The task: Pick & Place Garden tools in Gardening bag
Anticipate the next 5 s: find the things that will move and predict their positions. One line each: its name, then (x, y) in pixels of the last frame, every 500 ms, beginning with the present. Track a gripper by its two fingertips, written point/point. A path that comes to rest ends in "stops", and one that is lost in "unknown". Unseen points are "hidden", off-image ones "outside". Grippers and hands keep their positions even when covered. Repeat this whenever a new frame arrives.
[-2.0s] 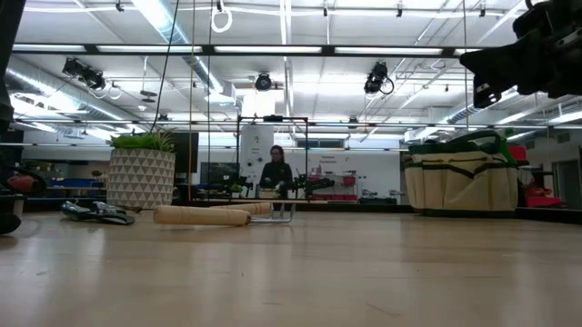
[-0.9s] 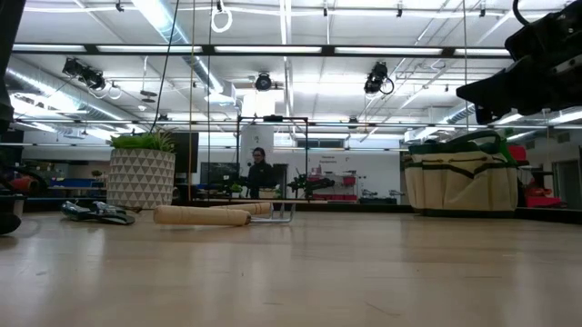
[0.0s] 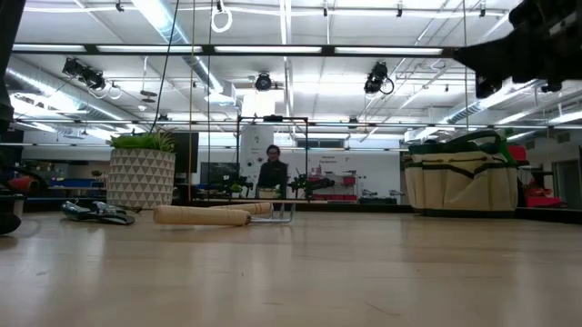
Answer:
robot's left gripper: outside outside (281, 35)/(283, 24) (279, 60)/(281, 51) (249, 73)/(249, 63) (248, 71)/(247, 60) (243, 83)/(244, 73) (232, 129)/(236, 116) (223, 167)/(231, 159) (219, 193)/(229, 193) (212, 214)/(223, 218)
robot's right gripper: (454, 55)/(454, 55) (444, 11)/(444, 11) outside (428, 5)/(427, 5) outside/(411, 1) outside outside outside/(394, 8) outside/(395, 10) outside/(396, 15) (400, 2)/(398, 20)

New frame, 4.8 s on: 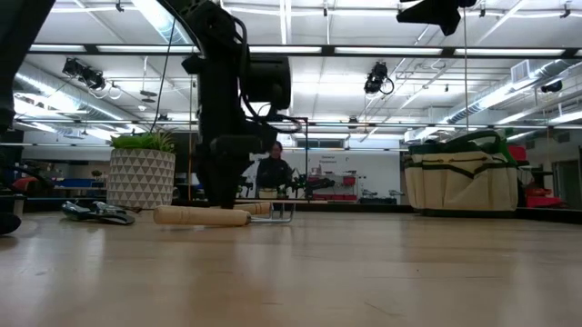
wooden-handled hand cultivator: (224, 210) (224, 210) (224, 210) (223, 210) (223, 210) (224, 193) (247, 152) (291, 102) (320, 61) (335, 33) (337, 28)
robot's left gripper: (214, 210)/(225, 213) (213, 215)/(222, 218) (214, 215)/(220, 217) (215, 215)/(219, 217) (214, 216)/(217, 216) (219, 197)/(223, 197) (249, 155)/(253, 152) (301, 102)/(305, 95) (334, 48)/(336, 40) (344, 14)/(345, 5) (344, 14)/(345, 5)
robot's right gripper: (399, 1)/(398, 19) (400, 2)/(398, 20) (400, 2)/(398, 21) (400, 2)/(398, 21) (400, 2)/(398, 21) (400, 2)/(398, 20) outside/(397, 16) outside/(395, 10) outside outside/(375, 5) outside/(352, 3)

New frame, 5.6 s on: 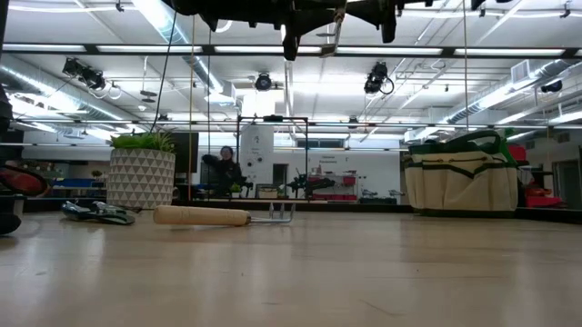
wooden-handled hand cultivator: (337, 28) (337, 28) (337, 28) (337, 28) (337, 27) (337, 27) (338, 26) (348, 28) (371, 36) (394, 44) (413, 56)
robot's left gripper: (344, 14)/(345, 4) (344, 14)/(345, 5) (344, 14)/(345, 5) (344, 13)/(344, 3) (344, 13)/(344, 4) (344, 13)/(344, 4) (344, 14)/(344, 5) (343, 19)/outside (321, 14)/outside (317, 5)/outside (317, 7)/outside
robot's right gripper: outside/(338, 6) outside/(334, 2) outside outside outside outside outside outside outside outside/(382, 1) (400, 23)/(401, 27)

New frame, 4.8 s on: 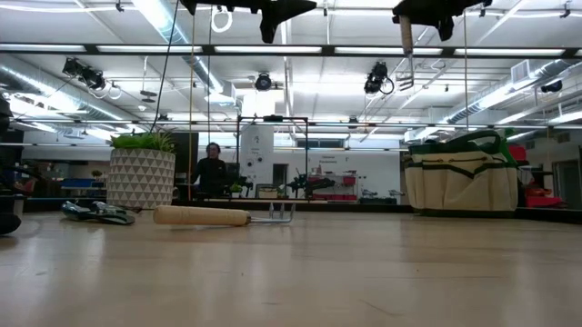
wooden-handled hand cultivator: (407, 49) (421, 67) (439, 85) (440, 96) (437, 117) (436, 118) (435, 117) (433, 115) hidden hidden hidden
robot's right gripper: (394, 14)/(394, 18) (404, 35)/(405, 38) (419, 57)/(423, 58) (419, 71)/(423, 71) (413, 94)/(417, 94) (414, 94)/(418, 95) (412, 91)/(415, 92) (411, 91)/(415, 92) (411, 93)/(417, 94) (411, 95)/(419, 96) (392, 71)/(398, 76)

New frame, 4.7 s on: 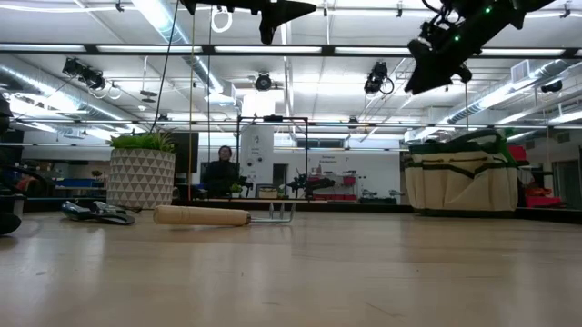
robot's left gripper: (317, 9)/outside (316, 12)/outside (313, 26)/(315, 4) (311, 33)/(315, 13) (311, 31)/(315, 10) (305, 42)/(309, 22) (297, 51)/(300, 28) (302, 49)/(303, 23) (263, 94)/(266, 75) (230, 87)/(233, 61) (212, 104)/(217, 80)
robot's right gripper: (405, 89)/(412, 92) (388, 68)/(394, 72) (384, 33)/(385, 42) outside outside outside outside outside outside stops

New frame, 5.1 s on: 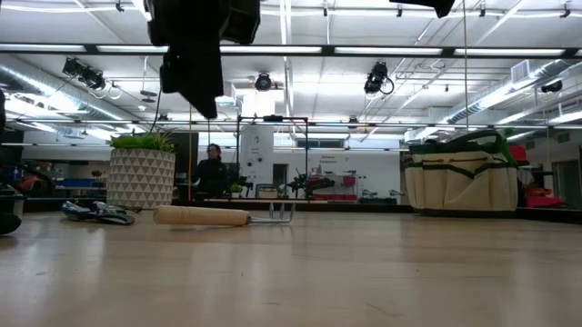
wooden-handled hand rake: (223, 215) (223, 215) (223, 215) (224, 216) (230, 217) (232, 217) (247, 184) (324, 96) (356, 36) (359, 17) (359, 10)
robot's left gripper: (211, 116)/(216, 95) (192, 178)/(200, 170) (186, 211)/(193, 210) (180, 224)/(186, 224) (181, 224)/(184, 224) (180, 224)/(183, 224) (196, 188)/(198, 185) (293, 105)/(297, 98) (338, 46)/(343, 38) (341, 30)/(346, 21) (347, 21)/(351, 10)
robot's right gripper: outside outside/(390, 1) outside/(390, 2) outside/(391, 4) outside/(391, 3) outside/(391, 3) outside outside outside outside outside

